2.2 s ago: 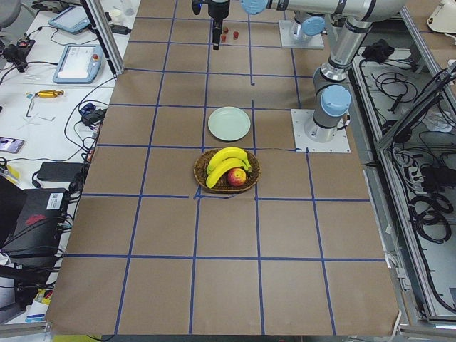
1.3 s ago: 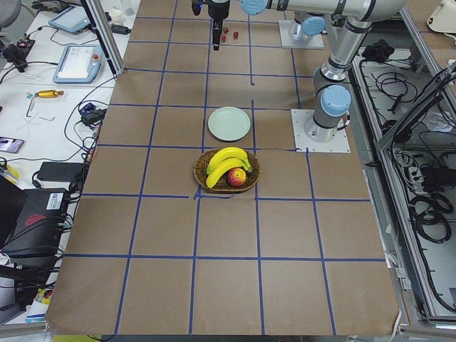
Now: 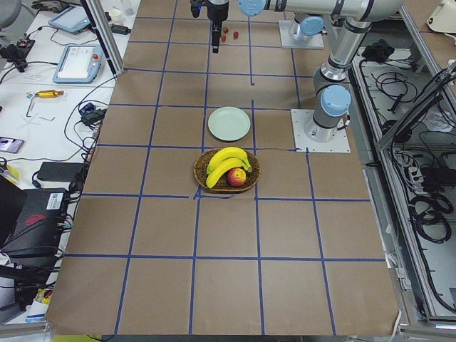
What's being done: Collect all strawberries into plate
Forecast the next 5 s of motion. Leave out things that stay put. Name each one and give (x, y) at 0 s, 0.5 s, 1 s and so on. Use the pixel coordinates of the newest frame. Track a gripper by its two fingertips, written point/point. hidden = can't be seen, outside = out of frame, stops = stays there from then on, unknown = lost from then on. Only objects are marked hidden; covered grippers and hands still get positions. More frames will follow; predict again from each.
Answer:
red strawberry: (225, 30) (225, 30) (225, 30) (225, 30) (225, 30) hidden hidden hidden (220, 73) stops
robot's right gripper: outside (215, 0)/outside (216, 18)/(219, 9) (225, 33)/(228, 24) (226, 35)/(228, 27) (226, 33)/(227, 29) (214, 24)/(215, 21) (212, 41)/(214, 37) (219, 70)/(221, 67) (221, 78)/(223, 75) (215, 72)/(219, 64)

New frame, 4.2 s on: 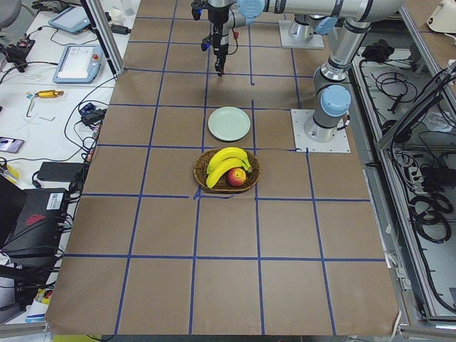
red strawberry: hidden hidden hidden (223, 38) (223, 38) (223, 38) hidden hidden hidden hidden (224, 83)
robot's right gripper: (221, 76)/(222, 72) (220, 78)/(222, 73) (213, 64)/(217, 54) (216, 44)/(218, 35) (221, 40)/(222, 31) (227, 43)/(227, 35) (224, 41)/(224, 38) (216, 46)/(217, 43) (218, 61)/(220, 58) (222, 81)/(223, 78) (225, 88)/(226, 83)

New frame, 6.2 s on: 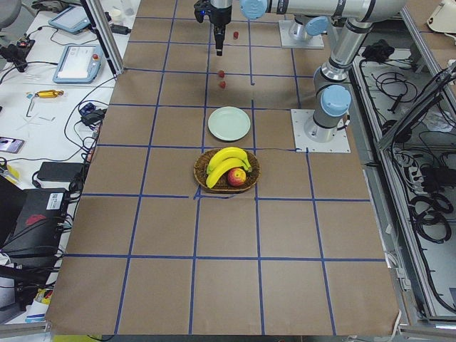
red strawberry: (236, 35) (236, 35) (236, 35) (236, 35) (235, 34) hidden hidden hidden hidden (223, 90) (223, 92)
robot's right gripper: (220, 48)/(221, 38) (230, 36)/(229, 28) (236, 40)/(234, 32) (237, 41)/(236, 34) (237, 39)/(236, 35) (227, 36)/(226, 33) (222, 48)/(223, 44) (222, 70)/(223, 67) (220, 87)/(221, 84) (223, 94)/(223, 91) (221, 93)/(223, 86)

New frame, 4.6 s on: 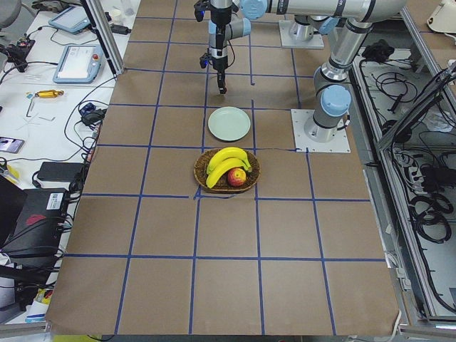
robot's left gripper: (220, 57)/(221, 44) (220, 57)/(221, 44) (220, 57)/(221, 43) (219, 55)/(221, 42) (219, 55)/(220, 42) (219, 55)/(220, 42) (219, 57)/(220, 44) (216, 72)/(217, 59) (222, 95)/(223, 83) (225, 101)/(226, 91) (222, 98)/(222, 93)
robot's right gripper: (223, 94)/(223, 91) (221, 92)/(222, 84) (219, 74)/(222, 66) (214, 36)/(216, 28) (212, 2)/outside outside stops

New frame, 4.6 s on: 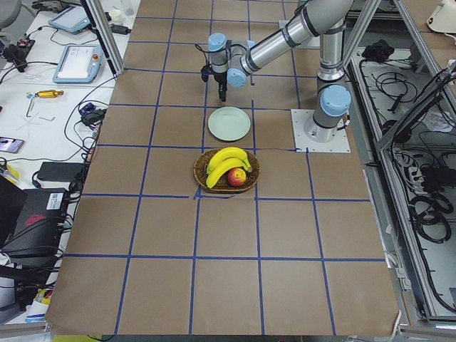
red strawberry: hidden (222, 85) hidden hidden hidden hidden (222, 85) (222, 85) (220, 90) (221, 108) (224, 113)
red strawberry: (223, 94) (219, 92) (221, 95) (227, 105) (234, 115) stops
robot's left gripper: (224, 101)/(226, 91) (221, 97)/(221, 93) (218, 97)/(220, 93) (229, 110)/(231, 106) (227, 112)/(229, 104) (220, 93)/(220, 82) (221, 90)/(221, 81) (221, 90)/(221, 84) (217, 92)/(217, 89) (219, 113)/(220, 109) (226, 121)/(227, 113)

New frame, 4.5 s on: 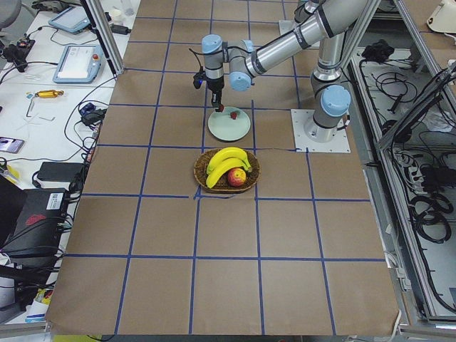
red strawberry: hidden hidden hidden (222, 73) (222, 73) (222, 73) (222, 75) (221, 81) (227, 100) (238, 125) (241, 128)
red strawberry: (221, 108) (224, 113) (227, 118) (230, 123) (230, 123) (230, 123) (230, 123) (230, 123) hidden hidden hidden
robot's left gripper: (218, 112)/(219, 108) (226, 121)/(228, 113) (216, 93)/(216, 83) (218, 74)/(217, 64) (220, 76)/(219, 68) (218, 78)/(218, 71) (219, 76)/(219, 73) (215, 82)/(216, 79) (224, 106)/(224, 103) (233, 130)/(234, 127) (224, 119)/(226, 108)

